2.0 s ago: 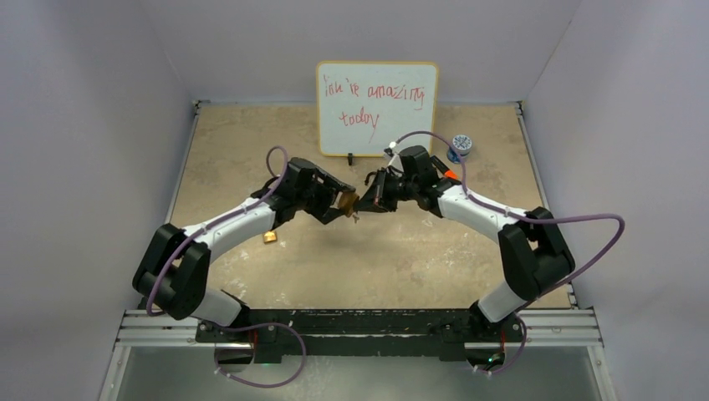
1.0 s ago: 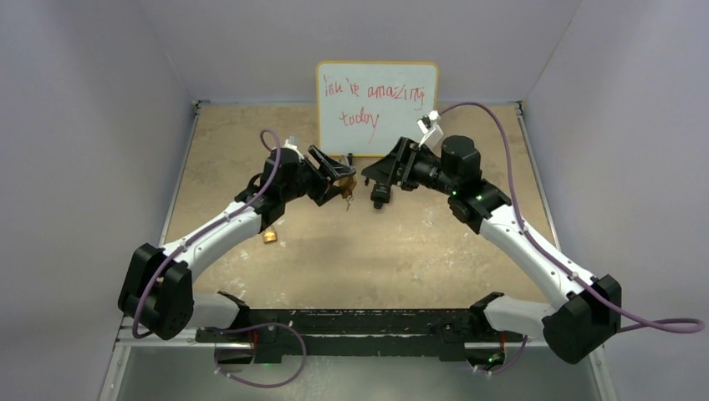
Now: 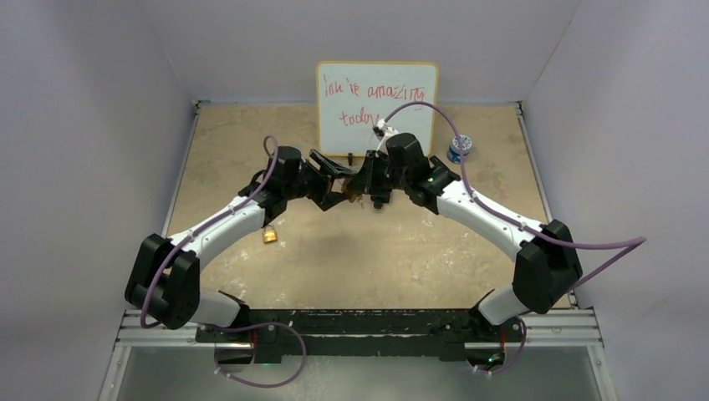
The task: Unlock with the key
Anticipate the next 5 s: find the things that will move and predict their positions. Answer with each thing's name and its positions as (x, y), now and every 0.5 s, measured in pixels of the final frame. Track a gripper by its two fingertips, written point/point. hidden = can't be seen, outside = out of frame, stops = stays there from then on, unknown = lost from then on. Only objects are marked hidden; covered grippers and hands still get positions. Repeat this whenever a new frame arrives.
large brass padlock: (350, 186) (351, 176) (347, 161) (348, 161) (348, 169) (349, 181) (360, 193) (417, 197) (432, 206) stops
bunch of silver keys: (359, 199) (366, 196) (366, 189) (368, 189) (368, 193) (367, 201) (373, 208) (423, 211) (435, 222) (435, 227) (435, 228)
robot's left gripper: (348, 193)/(355, 173) (325, 178)/(338, 160) (330, 164)/(336, 161) (343, 150)/(347, 149) (339, 155)/(343, 152) (341, 151)/(345, 148) (302, 205)/(317, 195) (268, 223)/(295, 207) (257, 232)/(285, 215) (253, 230)/(281, 214) (254, 240)/(278, 229)
robot's right gripper: (350, 186)/(351, 186) (353, 180)/(354, 180) (354, 165)/(354, 166) (356, 167)/(354, 167) (350, 171)/(350, 172) (340, 186)/(340, 187) (361, 194)/(362, 196) (433, 192)/(435, 194) (426, 209)/(428, 211) (428, 205)/(441, 220) (448, 198)/(463, 211)

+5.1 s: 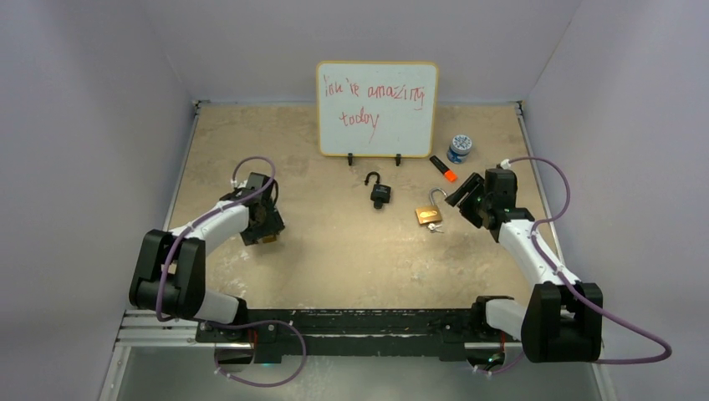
small brass padlock: (269, 235) (281, 234) (303, 236) (315, 236) stops
small silver key: hidden hidden hidden (260, 222) (260, 222) (260, 222) (266, 221) (284, 218) (302, 215) (314, 215) (323, 215)
robot's left gripper: (257, 240)/(276, 231) (277, 233)/(288, 229) (307, 236)/(323, 232) (285, 211)/(309, 206) (250, 209)/(266, 202) (254, 217)/(265, 212) (261, 217)/(262, 216) (265, 216)/(267, 215) (296, 210)/(297, 209) (328, 212)/(329, 211) (330, 211)/(331, 210)
robot's right gripper: (447, 199)/(462, 211) (446, 202)/(459, 213) (444, 206)/(456, 216) (441, 207)/(453, 218) (440, 208)/(452, 218) (441, 209)/(452, 218) (441, 209)/(452, 218) (439, 209)/(450, 218) (404, 209)/(418, 215) (340, 224)/(351, 216) (330, 221)/(336, 213)

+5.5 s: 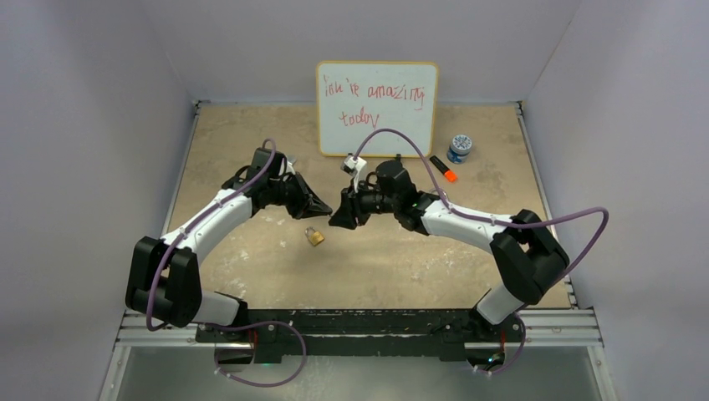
small silver key: (332, 215) (331, 218) (329, 222) (336, 214) (343, 200) (345, 189) (345, 189) (345, 189) (335, 199) (326, 208) (338, 205)
robot's left gripper: (330, 211)/(331, 210) (330, 211)/(331, 210) (329, 211)/(331, 208) (315, 216)/(333, 197) (330, 204)/(339, 195) (337, 195)/(342, 189) (341, 193)/(343, 189) (344, 191)/(345, 190) (332, 188)/(333, 188) (323, 206)/(324, 206) (337, 206)/(337, 207)
robot's right gripper: (329, 222)/(334, 215) (330, 220)/(331, 218) (329, 219)/(329, 219) (332, 222)/(332, 222) (345, 197)/(345, 197) (345, 190)/(345, 190) (346, 188)/(346, 188) (346, 189)/(346, 189) (362, 184)/(360, 193) (368, 171)/(379, 169) (349, 213)/(356, 202)

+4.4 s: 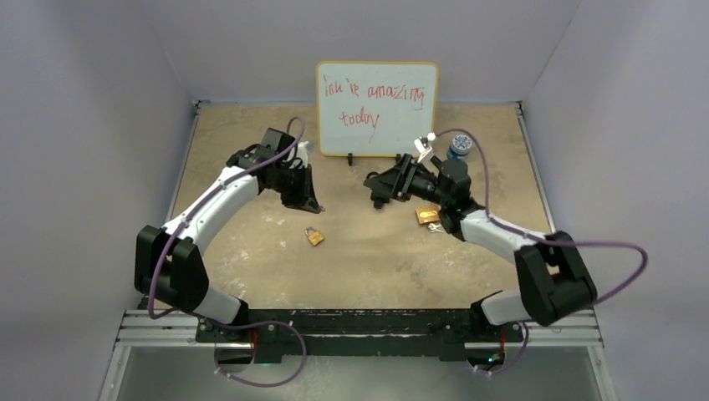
small silver key: (321, 209) (338, 203) (340, 211) (342, 215) (342, 217) (342, 218) (342, 219) (345, 211) (350, 188) (344, 179) (341, 180)
robot's left gripper: (318, 210)/(320, 210) (334, 202)/(334, 203) (338, 210)/(339, 211) (339, 213)/(339, 214) (339, 215)/(339, 216) (339, 216)/(339, 217) (339, 216)/(339, 217) (338, 206)/(343, 221) (332, 173)/(348, 168) (336, 182)/(346, 165) (333, 174)/(339, 163)
robot's right gripper: (365, 182)/(371, 186) (359, 201)/(368, 190) (344, 212)/(347, 208) (341, 212)/(344, 204) (341, 212)/(342, 209) (342, 217)/(342, 213) (342, 219)/(343, 216) (344, 218)/(344, 218) (353, 189)/(353, 189) (348, 174)/(348, 174) (343, 179)/(343, 179)

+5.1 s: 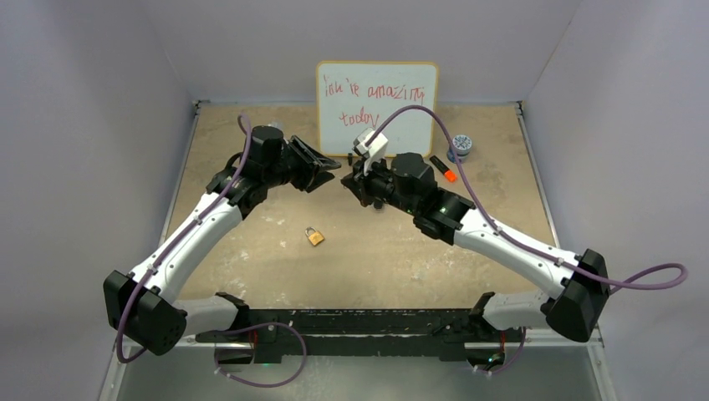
small silver key: (341, 181) (340, 176) (341, 171) (344, 166) (346, 164) (347, 167) (350, 176) (359, 189) (360, 191) (361, 194) (360, 205)
robot's left gripper: (333, 174)/(339, 164) (335, 173)/(338, 168) (337, 173)/(338, 172) (340, 152)/(341, 152) (350, 159)/(351, 160) (351, 158)/(352, 159) (333, 144)/(348, 154) (279, 176)/(307, 163) (285, 210)/(311, 195) (295, 227)/(321, 212) (298, 237)/(324, 223)
robot's right gripper: (342, 179)/(342, 179) (339, 178)/(339, 178) (336, 178)/(339, 176) (346, 166)/(363, 157) (345, 172)/(345, 166) (344, 170)/(344, 170) (347, 180)/(347, 180) (359, 194)/(359, 194) (362, 197)/(362, 197) (361, 199)/(361, 199) (359, 211)/(359, 211)

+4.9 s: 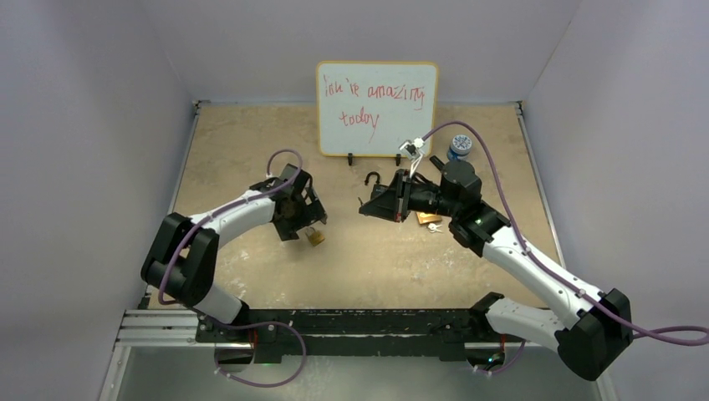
small brass padlock: (315, 236) (315, 236) (315, 236) (315, 236) (315, 236) (326, 228) (354, 220) (356, 224) stops
small silver key: (360, 203) (358, 210) (359, 213) (360, 214) (360, 214) (360, 214) (367, 229) (367, 232) stops
robot's left gripper: (298, 235)/(324, 221) (298, 238)/(323, 224) (300, 237)/(319, 226) (304, 243)/(321, 235) (308, 237)/(318, 232) (321, 232)/(332, 226) (353, 220)/(362, 212) (354, 226)/(362, 217) stops
robot's right gripper: (360, 208)/(360, 208) (358, 216)/(358, 216) (359, 219)/(359, 219) (359, 218)/(359, 218) (361, 219)/(361, 219) (360, 219)/(360, 219) (369, 234)/(369, 234) (369, 238)/(369, 238) stops

